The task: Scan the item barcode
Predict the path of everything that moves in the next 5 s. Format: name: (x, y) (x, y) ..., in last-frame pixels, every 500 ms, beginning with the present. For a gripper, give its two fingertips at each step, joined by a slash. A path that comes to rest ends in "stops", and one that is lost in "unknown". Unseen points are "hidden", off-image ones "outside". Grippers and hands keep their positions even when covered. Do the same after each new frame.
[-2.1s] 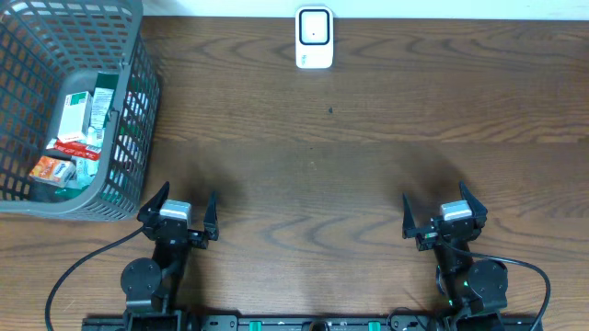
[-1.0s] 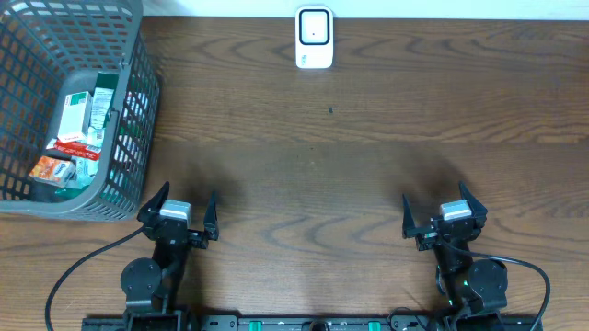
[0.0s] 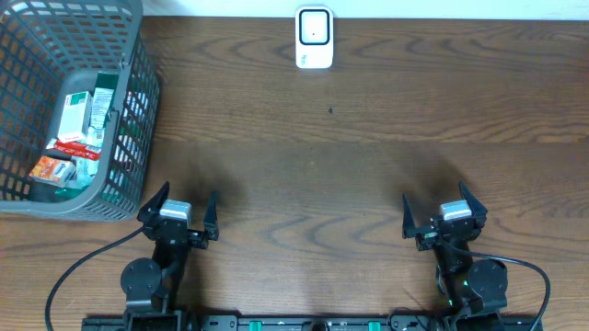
robot's right gripper: (405, 195)/(456, 184) (405, 195)/(456, 184) (406, 192)/(458, 181) (466, 169)/(540, 155) (445, 104)/(516, 87) (465, 101)/(531, 90) (511, 118)/(579, 124) (499, 145)/(564, 151) stops

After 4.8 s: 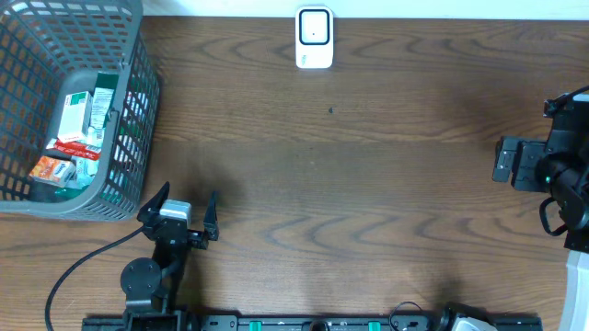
green-lidded jar: (131, 118) (131, 118) (131, 118) (131, 118) (131, 118) (131, 118) (131, 118) (131, 114) (125, 107) (111, 103) (111, 103)
robot's left gripper: (171, 184)/(213, 192) (169, 184)/(211, 191) (180, 184)/(225, 194) (126, 104)/(188, 105) (28, 65)/(92, 50) (47, 133)/(97, 112) (79, 147)/(124, 133) (93, 154)/(134, 144) (110, 153)/(132, 148) outside/(20, 41) (22, 91)/(65, 70)

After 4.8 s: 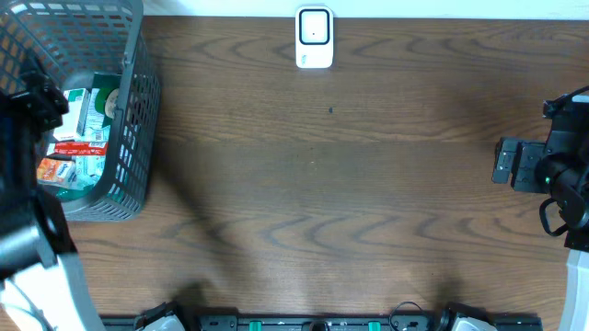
green-lidded jar: (111, 103) (111, 103) (111, 103) hidden hidden (124, 51) (262, 141) (345, 200) (350, 208) stops
robot's left gripper: outside/(34, 54) (50, 90)/(85, 65) (75, 105)/(107, 73) (104, 124)/(135, 96) (105, 124)/(126, 105) (45, 68)/(78, 39) (274, 160)/(307, 162) (328, 204)/(356, 211) (328, 209)/(367, 221) (232, 108)/(282, 102) (0, 142)/(34, 93)

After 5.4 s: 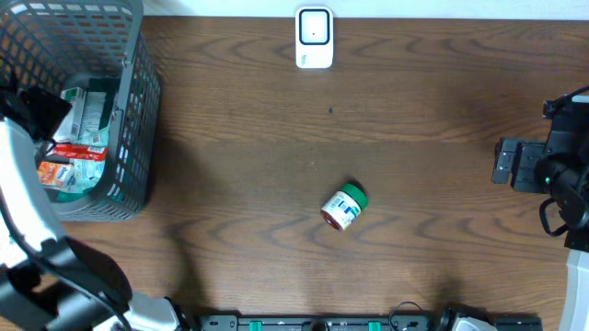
red stick sachet: (77, 152) (77, 152) (72, 146) (42, 99) (157, 147) (272, 194) (316, 210) (314, 204) stops
robot's left gripper: (28, 154)/(55, 113) (67, 166)/(84, 142) (71, 147)/(72, 145) (56, 98)/(58, 96) (275, 162)/(277, 162) (320, 216)/(321, 217) (306, 206)/(316, 209) (288, 170)/(319, 176) (50, 82)/(87, 56) (30, 145)/(54, 118) (42, 180)/(65, 155)

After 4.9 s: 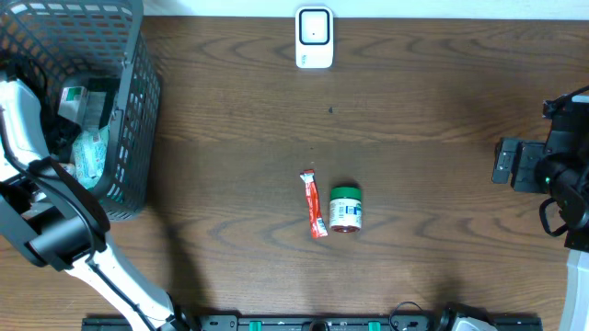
small orange packet: (52, 175) (52, 175) hidden hidden hidden hidden hidden (225, 98) (322, 134) (332, 140) (329, 141)
robot's left gripper: (42, 174)/(65, 149) (45, 172)/(61, 155) (50, 160)/(71, 144) (57, 168)/(72, 156) (58, 176)/(72, 166) (64, 174)/(65, 173) (4, 83)/(5, 81) (252, 123)/(253, 122) (324, 136)/(325, 136) (324, 145)/(325, 144) (315, 146)/(336, 144)

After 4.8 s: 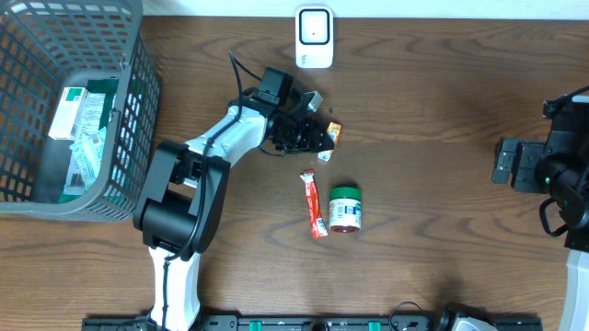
light teal wipes pack: (88, 157) (88, 157) (88, 157) (88, 157) (111, 149) (148, 134) (185, 120) (247, 155) (283, 178) stops
robot's left gripper: (319, 147)/(333, 146) (285, 97)/(318, 97) (24, 117)/(68, 81) (50, 154)/(85, 122) (88, 176)/(122, 150) (55, 137)/(67, 126) (151, 123)/(169, 116) (271, 180)/(286, 180) (263, 168)/(295, 166) (283, 180)/(285, 180) (284, 166)/(287, 166)

